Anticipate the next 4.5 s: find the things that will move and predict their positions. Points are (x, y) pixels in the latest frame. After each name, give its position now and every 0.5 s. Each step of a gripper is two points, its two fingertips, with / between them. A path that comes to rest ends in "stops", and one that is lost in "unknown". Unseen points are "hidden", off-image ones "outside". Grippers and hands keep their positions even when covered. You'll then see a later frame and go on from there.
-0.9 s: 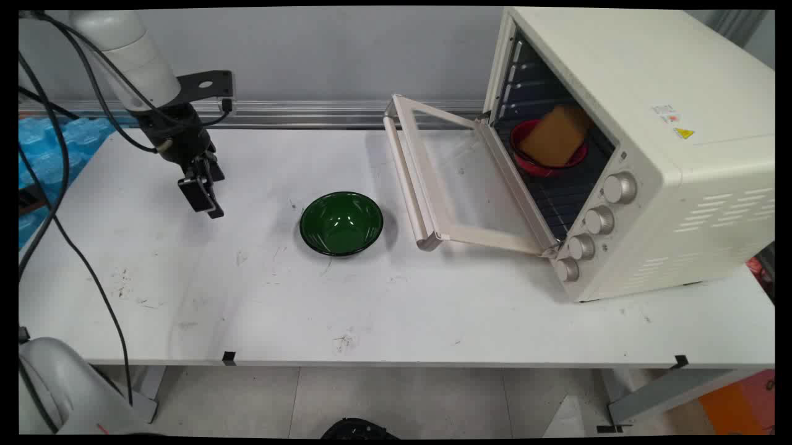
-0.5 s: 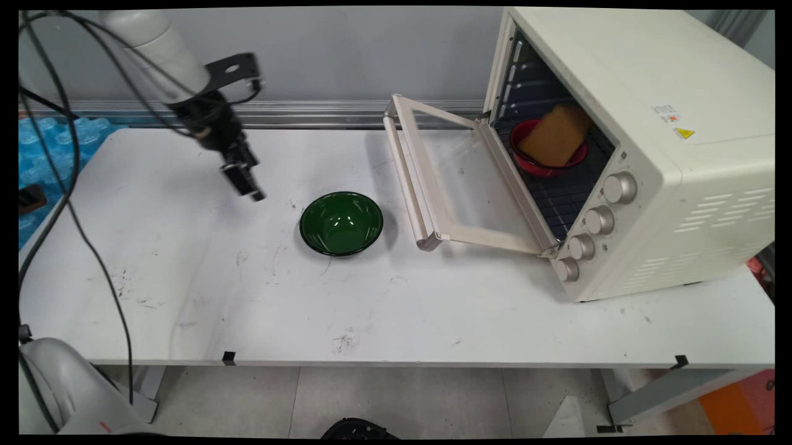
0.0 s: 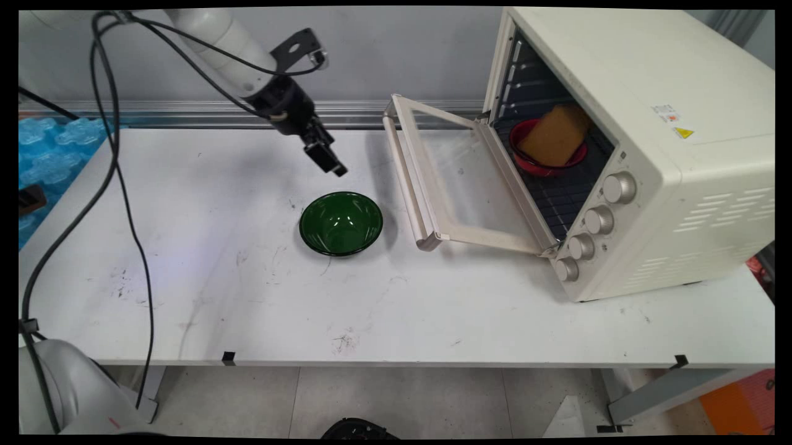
cream oven door with glass window: (468, 177) (468, 177) (468, 177) (468, 177) (468, 177) (469, 174) (470, 170) (474, 164) (479, 156) (484, 150)
black robot gripper: (342, 173)/(332, 143) (360, 175)/(357, 156) (366, 180)/(374, 167) (369, 186)/(388, 178) (375, 186)/(396, 178) (380, 182)/(401, 175) (384, 174)/(405, 167) (393, 163)/(414, 154) (403, 146)/(424, 137) (413, 130)/(434, 121)

